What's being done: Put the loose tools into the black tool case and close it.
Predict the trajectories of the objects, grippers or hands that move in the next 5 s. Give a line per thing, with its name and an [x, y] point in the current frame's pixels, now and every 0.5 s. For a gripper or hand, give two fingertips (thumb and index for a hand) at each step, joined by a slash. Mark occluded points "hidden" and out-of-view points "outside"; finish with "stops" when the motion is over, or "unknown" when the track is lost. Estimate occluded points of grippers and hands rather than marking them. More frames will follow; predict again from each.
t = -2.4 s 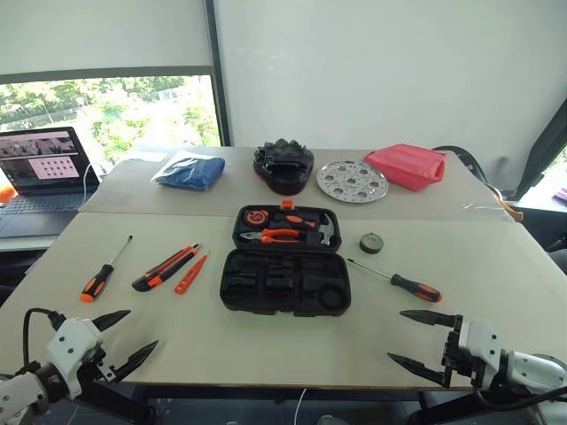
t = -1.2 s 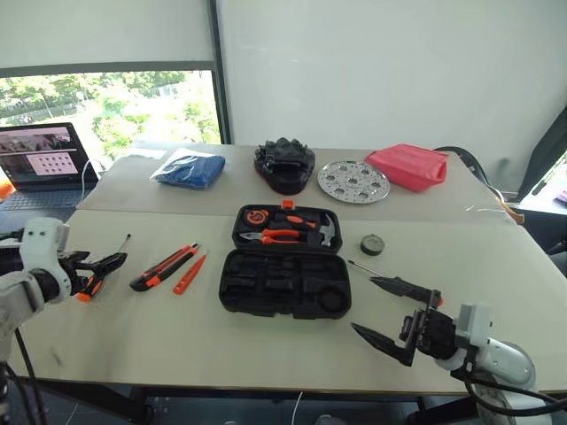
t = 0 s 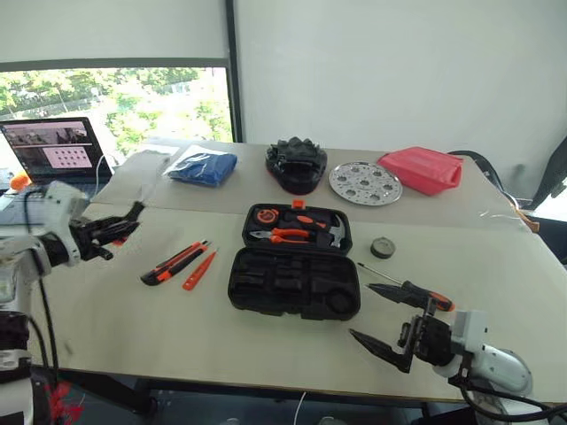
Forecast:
black and orange screwdriver: [130, 218] [255, 245] [281, 255] [283, 257] [280, 256] [275, 255] stops
left gripper: [129, 219]/[140, 224] [250, 240]/[250, 248] [275, 252]/[272, 259] [277, 254]/[273, 262] [274, 253]/[269, 266] [275, 233]/[271, 252] [276, 239]/[272, 251] [276, 251]/[273, 256] [269, 253]/[268, 261] [223, 249]/[233, 275] [183, 290]/[195, 328]
right gripper: [366, 285]/[348, 329] [383, 284]/[360, 325] [384, 289]/[357, 328] [384, 289]/[356, 328] [384, 290]/[356, 329] [384, 293]/[357, 333] [385, 294]/[357, 333] [385, 293]/[358, 332] [397, 296]/[369, 333] [445, 306]/[414, 337] [442, 267]/[420, 297]
human hand on the left: outside outside outside outside [10, 209]/[16, 199] [14, 209]/[27, 196] [19, 215]/[32, 204] [25, 223]/[36, 215] [36, 226]/[44, 219] [19, 229]/[27, 213] outside

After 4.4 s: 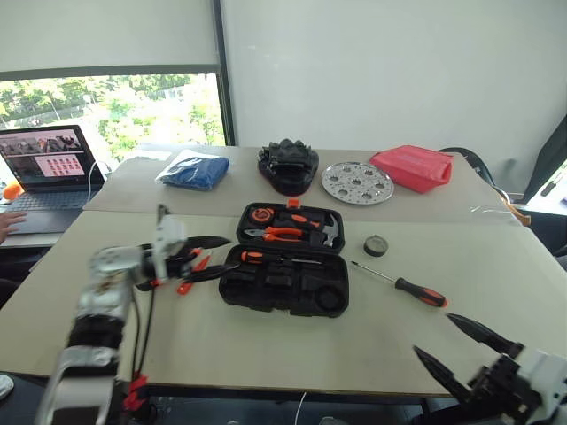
black and orange screwdriver: [407, 286] [408, 286] [408, 281] [400, 265] [336, 258] [300, 264] [303, 267] stops
left gripper: [231, 241]/[241, 265] [191, 282]/[203, 317] [202, 289]/[213, 328] [210, 286]/[220, 324] [199, 282]/[214, 315] [193, 283]/[211, 314] [191, 284]/[210, 315] [189, 282]/[209, 313] [187, 282]/[207, 312] [163, 285]/[187, 310] [114, 286]/[144, 302]
right gripper: [446, 313]/[413, 345] [443, 275]/[419, 305] [427, 276]/[415, 291] [413, 266]/[408, 277] [350, 255]/[349, 266] [313, 257]/[312, 268] [317, 260]/[315, 272] [314, 259]/[312, 272] [307, 261]/[305, 270] [320, 265]/[316, 278] [367, 271]/[355, 301]

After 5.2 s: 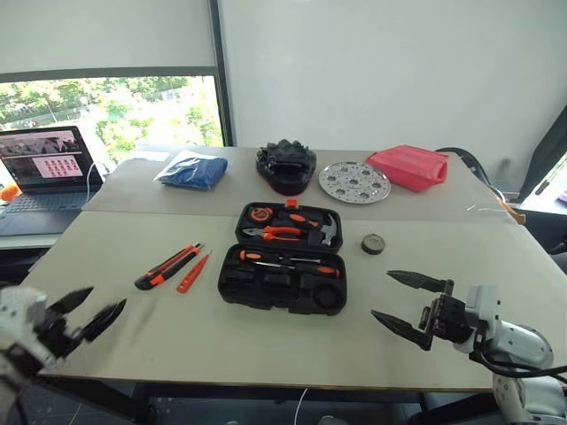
orange voltage tester pen: [193, 274] [191, 275] [195, 273] [217, 258] [254, 243] [258, 257] [263, 270] stops
left gripper: [94, 287]/[127, 299] [155, 273]/[185, 285] [186, 265]/[206, 274] [211, 254]/[218, 263] [246, 239]/[248, 251] [252, 253]/[252, 262] [258, 267]/[255, 274] [263, 261]/[251, 280] [270, 248]/[265, 265] [263, 263]/[260, 267] [263, 266]/[260, 270]
right gripper: [386, 273]/[370, 311] [374, 259]/[359, 300] [369, 263]/[355, 306] [373, 266]/[358, 309] [377, 268]/[360, 309] [379, 271]/[361, 313] stops

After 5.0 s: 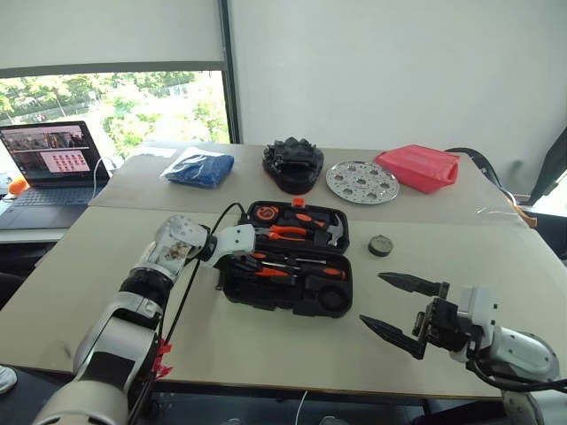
orange and black utility knife: [173, 264] [162, 268] [172, 264] [171, 264] [184, 259] [231, 241] [261, 265] [264, 277] [267, 289] stops
left gripper: [263, 266]/[260, 270] [219, 249]/[225, 267] [83, 312]/[120, 326] [123, 275]/[152, 288] [179, 248]/[194, 263] [227, 236]/[229, 255] [262, 252]/[258, 277] [269, 255]/[263, 285] [276, 259]/[268, 294] [262, 268]/[257, 283] [255, 275]/[253, 279]
right gripper: [377, 274]/[359, 315] [377, 273]/[359, 313] [371, 270]/[354, 313] [368, 268]/[351, 310] [369, 267]/[351, 308] [374, 272]/[355, 313] stops

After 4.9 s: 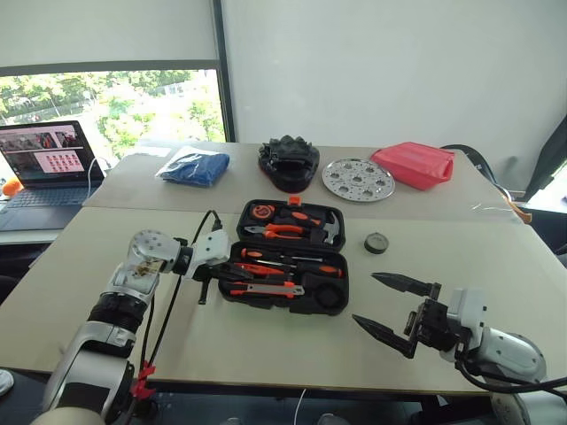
left gripper: [253, 275]/[251, 279] [263, 274]/[260, 278] [268, 277]/[265, 282] [260, 283]/[257, 288] [266, 280]/[263, 284] [269, 278]/[267, 282] [269, 275]/[266, 280] [269, 273]/[266, 277] [272, 273]/[269, 278] [279, 277]/[276, 282] [246, 273]/[248, 289]
right gripper: [371, 274]/[352, 314] [371, 274]/[351, 313] [370, 271]/[350, 311] [371, 272]/[351, 312] [371, 272]/[351, 312] [371, 273]/[351, 312] [371, 273]/[351, 312] [370, 272]/[351, 312] [371, 272]/[351, 312] [371, 270]/[351, 310] [390, 265]/[368, 300]

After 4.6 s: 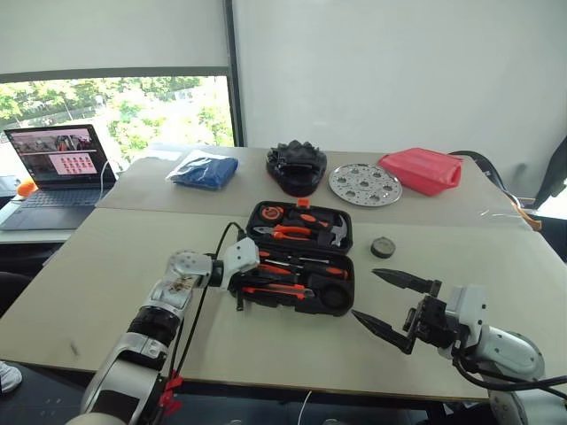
black and orange screwdriver: [282, 257] [277, 256] [272, 255] [276, 254] [274, 254] [274, 253] [269, 253] stops
black and orange screwdriver: [312, 268] [308, 267] [304, 267] [309, 266] [306, 265] [305, 265] [301, 265] stops
orange voltage tester pen: [267, 267] [262, 267] [257, 267] [261, 267] [258, 267] [258, 266] [254, 266] stops
orange and black utility knife: [276, 290] [272, 288] [268, 287] [272, 287] [269, 287] [269, 286] [266, 287] [259, 284] stops
black tape roll: [383, 248] [378, 246] [373, 243] [379, 243] [376, 239] [345, 264] [338, 277] [324, 276] [319, 275] [322, 281] [319, 292]
black tool case: [293, 261] [289, 260] [284, 259] [289, 259] [285, 259] [285, 258] [282, 258] stops
left gripper: [281, 278]/[277, 282] [237, 272]/[241, 290] [193, 267]/[205, 298] [218, 251]/[233, 279] [223, 251]/[239, 279] [226, 264]/[240, 296] [225, 271]/[239, 304] [224, 272]/[238, 304] [224, 272]/[238, 304] [223, 271]/[237, 304] [215, 268]/[230, 298]
right gripper: [371, 270]/[351, 310] [395, 264]/[373, 297] [419, 258]/[394, 284] [378, 242]/[363, 264] [369, 234]/[363, 250] [340, 261]/[334, 279] [333, 275]/[327, 294] [320, 273]/[315, 293] [316, 273]/[312, 292] [318, 279]/[315, 298] [325, 284]/[323, 299]

